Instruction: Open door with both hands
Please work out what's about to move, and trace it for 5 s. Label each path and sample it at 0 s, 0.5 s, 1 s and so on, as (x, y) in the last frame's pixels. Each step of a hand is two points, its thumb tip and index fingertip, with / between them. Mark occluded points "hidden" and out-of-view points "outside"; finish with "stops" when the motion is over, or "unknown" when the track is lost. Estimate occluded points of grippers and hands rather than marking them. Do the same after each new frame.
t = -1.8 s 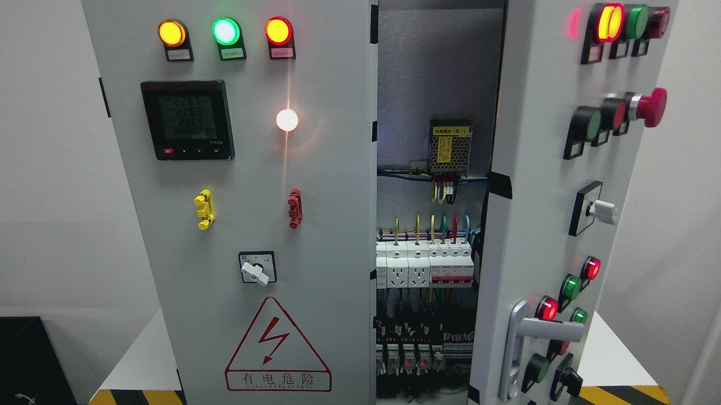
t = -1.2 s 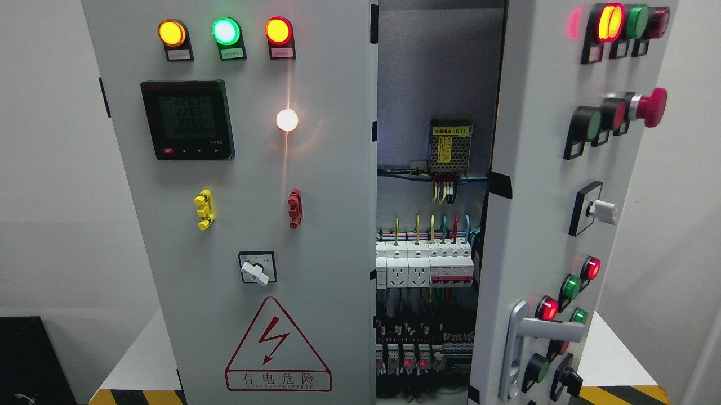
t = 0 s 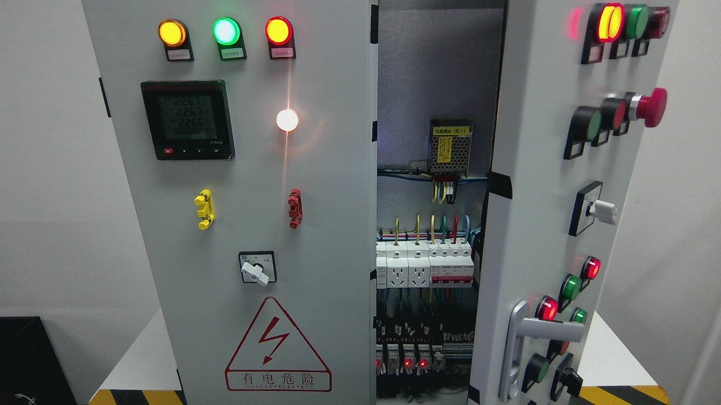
left robot hand: outside outside outside outside outside (288, 404)/(350, 387) (297, 378)/(365, 353) (297, 318)/(375, 294) (290, 243)/(379, 227) (313, 194)/(411, 191) (357, 179)/(461, 184)

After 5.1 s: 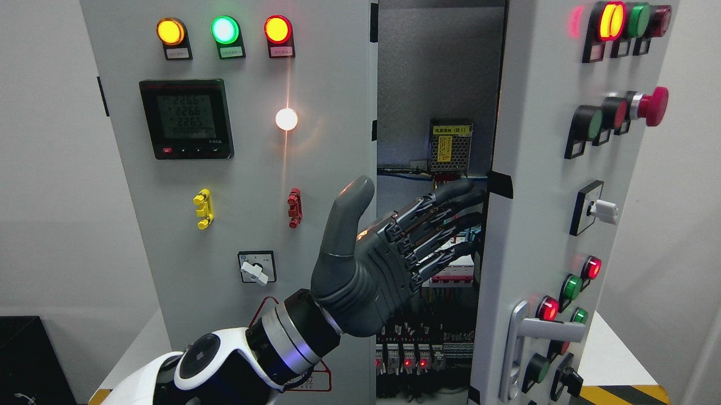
grey cabinet door with handle and buttons: (566, 196) (566, 196) (570, 197) (579, 198) (598, 200) (629, 203) (653, 206) (665, 208) (673, 208) (677, 208) (679, 208)
left robot hand: (367, 178)/(472, 183) (399, 182)/(497, 191) (414, 188)/(508, 200) (431, 195)/(523, 208) (458, 204)/(555, 214) (503, 212)/(606, 226) (552, 221)/(655, 239) (611, 221)/(701, 244) (671, 222)/(720, 253) outside outside

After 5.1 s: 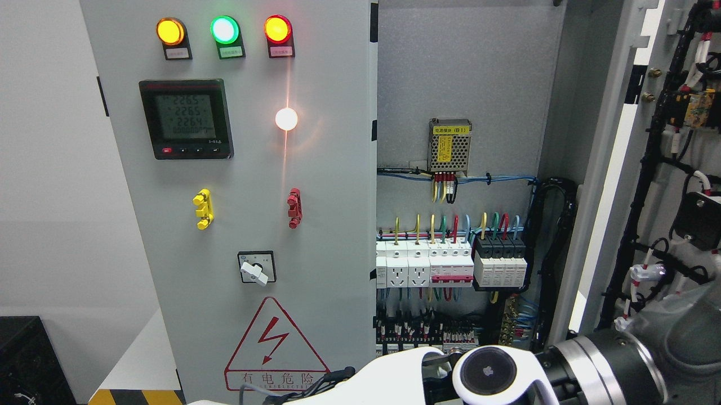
left robot hand: outside outside outside outside (653, 236)/(697, 263) (480, 254)/(578, 269) (390, 305)/(474, 309) outside outside outside outside

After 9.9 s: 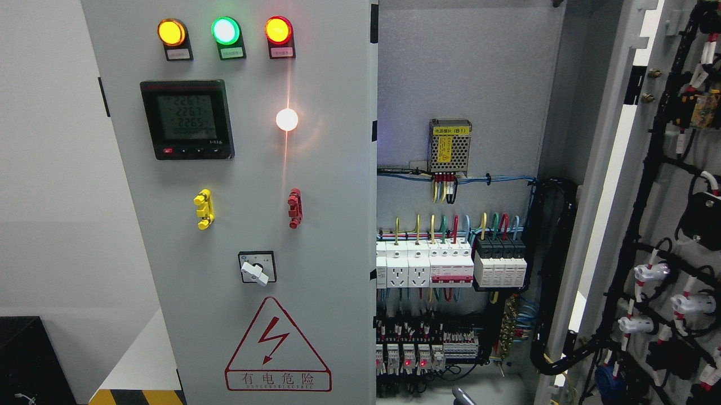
right robot hand: (473, 404)/(455, 389) (455, 381)/(432, 340) (440, 341)/(414, 297) (428, 283)/(403, 253) (420, 249)/(399, 228) (418, 224)/(400, 209) (417, 220)/(397, 207) (415, 216)/(393, 205) (414, 215)/(389, 205) (413, 215)/(385, 205) (413, 216)/(381, 208)

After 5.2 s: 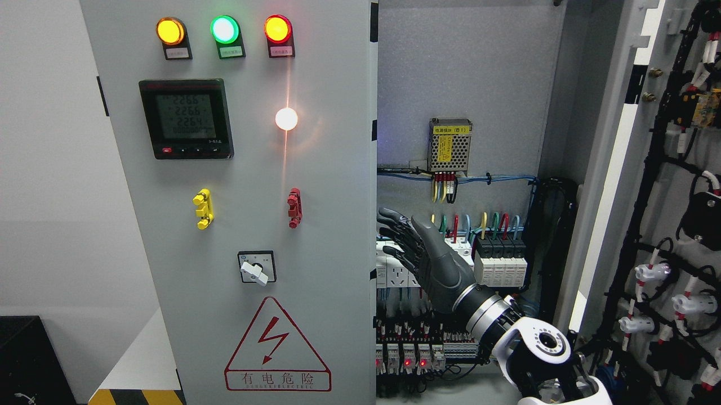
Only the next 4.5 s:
right robot hand: (413, 217)/(380, 209) (408, 218)/(372, 209) (409, 215)/(372, 208) (416, 211)/(377, 205) (419, 209)/(378, 206) (415, 211)/(372, 207) (412, 211)/(369, 207) (408, 210)/(366, 207) stops

